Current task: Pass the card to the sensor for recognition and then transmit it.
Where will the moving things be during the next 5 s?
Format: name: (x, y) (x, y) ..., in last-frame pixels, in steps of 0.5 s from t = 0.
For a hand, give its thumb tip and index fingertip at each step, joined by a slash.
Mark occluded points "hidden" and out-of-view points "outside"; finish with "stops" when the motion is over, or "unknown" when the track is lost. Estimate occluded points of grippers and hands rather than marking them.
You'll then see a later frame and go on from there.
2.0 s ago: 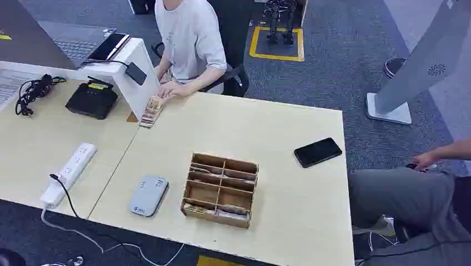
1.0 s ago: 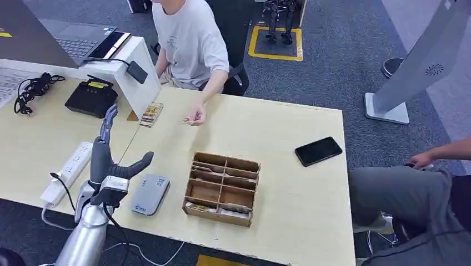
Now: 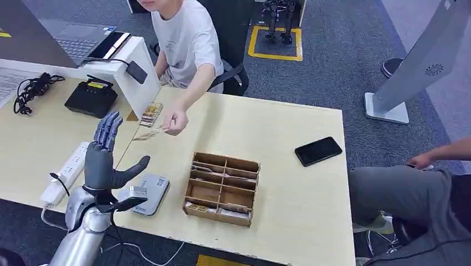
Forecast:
yellow printed card: (149, 134) (137, 139) (125, 144) (117, 147) (121, 143) (120, 146) (134, 150) (148, 155) (147, 168) (146, 179) (144, 181)
smartphone with brown case: (107, 47) (107, 47) (107, 47) (107, 47) (107, 47) (107, 47) (132, 40) (157, 33) (168, 44) (172, 54) (170, 57)
robot hand: (147, 157)/(120, 118) (135, 158)/(117, 117) (123, 158)/(114, 117) (113, 159)/(109, 115) (121, 147)/(121, 137) (124, 145)/(122, 139) (135, 150)/(131, 143) (147, 155)/(140, 147) (146, 169)/(139, 161) (144, 181)/(138, 172) (143, 182)/(135, 174)
human hand on the right: (166, 130)/(163, 127) (151, 133)/(148, 128) (137, 136)/(133, 129) (127, 139)/(123, 130) (130, 134)/(125, 129) (140, 68)/(137, 65) (156, 52)/(153, 47) (171, 36)/(170, 29) (167, 81)/(163, 85) (152, 109)/(145, 115) (151, 109)/(144, 116)
human hand on the left: outside outside outside outside outside outside outside (163, 30)/(157, 15) (173, 41)/(165, 36) (174, 48)/(167, 50) (171, 51)/(168, 58)

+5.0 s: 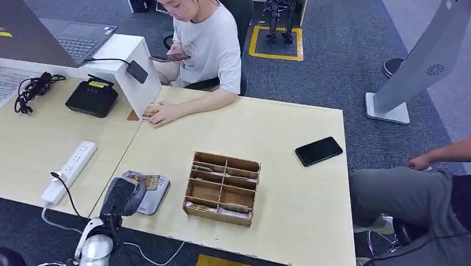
yellow printed card: (144, 181) (143, 189) (135, 193) (127, 196) (118, 195) (107, 187) (117, 162) (133, 133) (144, 115) (147, 113) (153, 113)
gray card reader: (149, 195) (149, 195) (150, 195) (150, 194) (153, 190) (162, 180) (162, 180) (160, 182) stops
smartphone with brown case: (170, 57) (169, 54) (168, 52) (166, 51) (165, 51) (166, 52) (166, 61) (166, 71) (166, 76) (165, 72) (160, 70)
robot hand: (143, 182)/(135, 174) (141, 190)/(135, 182) (134, 193)/(127, 187) (126, 196)/(119, 191) (116, 195)/(110, 192) (103, 189)/(97, 188) (114, 163)/(109, 161) (130, 133)/(128, 127) (142, 117)/(139, 102) (147, 122)/(137, 89) (163, 133)/(150, 91)
human hand on the right: (151, 109)/(144, 116) (151, 108)/(144, 115) (151, 109)/(143, 116) (150, 110)/(142, 117) (151, 107)/(142, 117) (153, 101)/(143, 114) (152, 109)/(143, 121) (149, 121)/(143, 129) (150, 124)/(145, 127) (156, 113)/(152, 111) (159, 116)/(157, 117)
human hand on the left: (171, 51)/(168, 58) (163, 47)/(166, 57) (161, 46)/(162, 55) (158, 46)/(159, 54) (156, 46)/(157, 53) (156, 46)/(157, 54) (156, 54)/(157, 60) (157, 64)/(156, 69) (157, 68)/(156, 73) (156, 63)/(157, 72) (154, 62)/(156, 70)

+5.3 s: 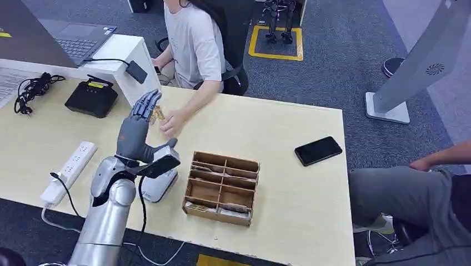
smartphone with brown case: (157, 70) (158, 71) (162, 73) (164, 72) (163, 60) (164, 45) (166, 40) (169, 44) (170, 44) (168, 58) (165, 71)
robot hand: (175, 140)/(160, 94) (224, 196)/(232, 151) (220, 231)/(234, 188) (214, 247)/(231, 208) (206, 230)/(223, 195) (200, 213)/(214, 177) (196, 207)/(207, 169) (195, 212)/(207, 172) (191, 223)/(203, 183) (190, 225)/(203, 186) (191, 225)/(205, 186)
human hand on the right: (161, 120)/(160, 125) (155, 112)/(150, 118) (151, 112)/(145, 117) (149, 111)/(142, 116) (150, 107)/(143, 113) (151, 102)/(144, 110) stops
human hand on the left: (154, 62)/(155, 70) (155, 62)/(157, 71) (157, 65)/(159, 72) (157, 65)/(159, 73) (156, 54)/(161, 63) (160, 37)/(166, 49) (162, 33)/(167, 45) (170, 38)/(168, 47) (173, 35)/(170, 47) (165, 49)/(165, 60) (157, 62)/(160, 72)

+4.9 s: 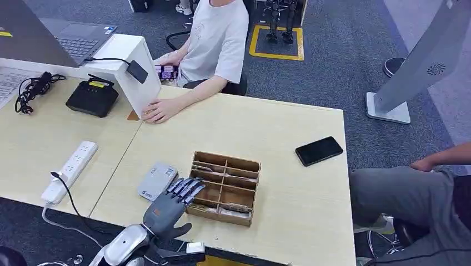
yellow printed card: (197, 208) (197, 208) (197, 208) (197, 208) hidden hidden (186, 173) (170, 135) (163, 121) (155, 107) (149, 96)
smartphone with brown case: (165, 72) (163, 68) (166, 66) (168, 63) (180, 79) (176, 95) (173, 99) stops
robot hand: (191, 225)/(205, 186) (191, 223)/(208, 187) (194, 222)/(209, 192) (197, 221)/(210, 196) (197, 217)/(205, 208) (197, 210)/(204, 203) (188, 174)/(192, 167) (172, 135)/(177, 129) (163, 122)/(167, 115) (154, 109)/(158, 100) (146, 98)/(150, 88)
human hand on the right: (152, 103)/(143, 111) (150, 103)/(142, 109) (163, 80)/(153, 90) (175, 58)/(164, 71) (181, 69)/(183, 78) (176, 84)/(180, 92) (176, 91)/(183, 98) (176, 99)/(181, 102) (167, 98)/(169, 102) (158, 96)/(158, 102) (151, 96)/(149, 102)
human hand on the left: (158, 63)/(160, 73) (155, 60)/(158, 71) (158, 57)/(158, 65) (161, 54)/(158, 60) outside outside outside outside outside outside outside

